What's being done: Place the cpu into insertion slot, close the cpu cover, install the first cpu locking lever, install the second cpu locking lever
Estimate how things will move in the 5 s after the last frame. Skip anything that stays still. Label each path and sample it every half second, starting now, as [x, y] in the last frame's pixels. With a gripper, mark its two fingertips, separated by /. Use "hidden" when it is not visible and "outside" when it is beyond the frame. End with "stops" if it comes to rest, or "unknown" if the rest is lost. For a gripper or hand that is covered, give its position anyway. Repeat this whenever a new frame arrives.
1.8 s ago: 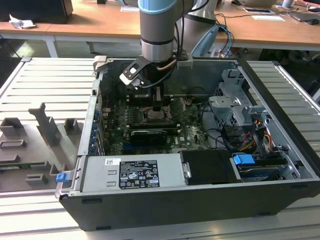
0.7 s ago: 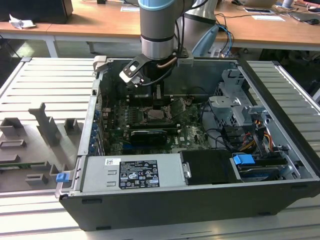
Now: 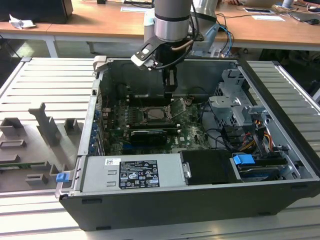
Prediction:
gripper: [166, 99]/[166, 99] [172, 100]/[172, 99] [175, 101]/[175, 100] [179, 101]/[179, 101] [182, 101]/[182, 101] [186, 101]/[186, 101] [189, 102]/[189, 102] [191, 102]/[191, 102] [191, 105]/[191, 104] [190, 104]/[190, 104] [187, 104]/[187, 104]

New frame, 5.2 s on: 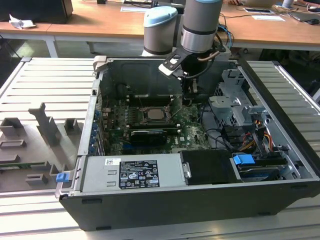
metal CPU socket cover: [174, 106] [172, 106] [170, 105] [168, 105] [160, 111] [156, 114] stops
gripper: [185, 104]/[185, 104] [182, 104]/[182, 104] [179, 104]/[179, 104] [176, 105]/[176, 104] [171, 105]/[171, 105] [169, 106]/[169, 106] [163, 107]/[163, 107] [161, 107]/[160, 107] [159, 107]/[159, 107] stops

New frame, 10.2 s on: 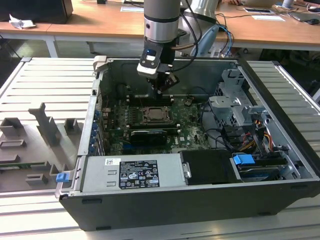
gripper: [158, 99]/[158, 99] [158, 99]/[158, 99] [158, 99]/[158, 99] [158, 99]/[158, 99] [158, 99]/[158, 99] [158, 99]/[158, 99] [158, 99]/[158, 99] [158, 98]/[158, 98] [157, 98]/[157, 98] [150, 98]/[150, 98] [146, 98]/[146, 98]

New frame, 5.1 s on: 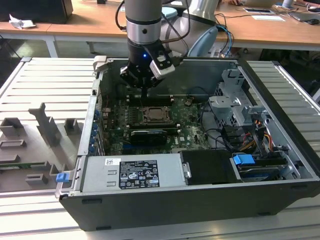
thin metal locking lever: [142, 104] [142, 104] [142, 104] [142, 104] [142, 104] [142, 104] [142, 103] [142, 103] [143, 103] [149, 103] [153, 103]
gripper: [145, 98]/[144, 98] [138, 98]/[138, 99] [134, 99]/[133, 99] [133, 98]/[133, 98] [133, 96]/[133, 96] [136, 96]/[136, 96] [137, 96]/[137, 96] [138, 96]/[138, 96] [139, 96]/[139, 96] [142, 96]/[142, 96] [144, 96]/[144, 96]

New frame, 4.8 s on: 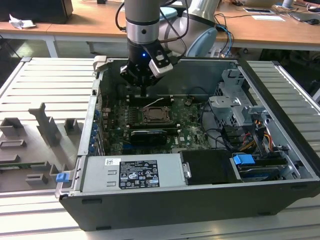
gripper: [144, 96]/[144, 96] [145, 96]/[145, 96] [145, 96]/[145, 96] [146, 96]/[146, 96] [146, 95]/[146, 95] [149, 98]/[149, 98] [150, 100]/[150, 100] [152, 101]/[152, 101] [153, 101]/[153, 101] [154, 101]/[154, 101] [157, 101]/[156, 101]

